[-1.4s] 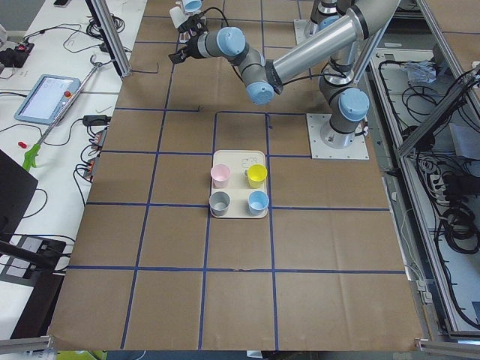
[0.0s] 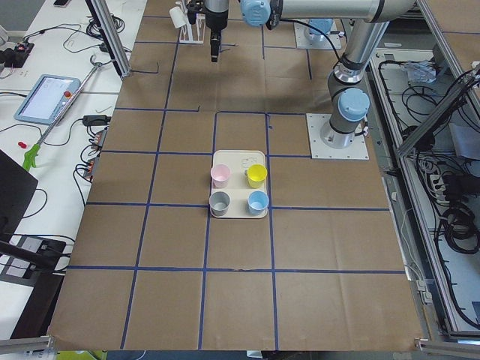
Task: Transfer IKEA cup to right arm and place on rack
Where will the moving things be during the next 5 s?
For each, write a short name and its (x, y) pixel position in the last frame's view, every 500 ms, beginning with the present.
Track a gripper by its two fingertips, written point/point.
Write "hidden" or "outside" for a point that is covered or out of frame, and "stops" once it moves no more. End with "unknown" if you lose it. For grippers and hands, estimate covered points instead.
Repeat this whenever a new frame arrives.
robot's right gripper: outside outside outside outside outside outside outside outside outside outside (202, 2)/outside

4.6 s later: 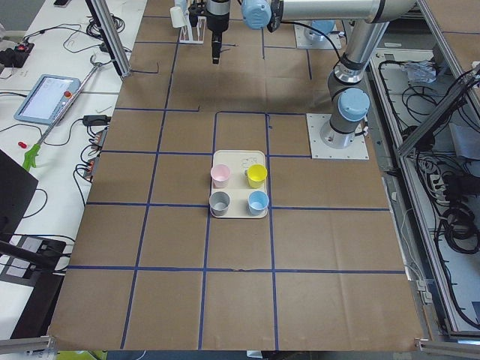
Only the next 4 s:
robot's right gripper: outside (204, 2)/outside outside outside outside outside stops

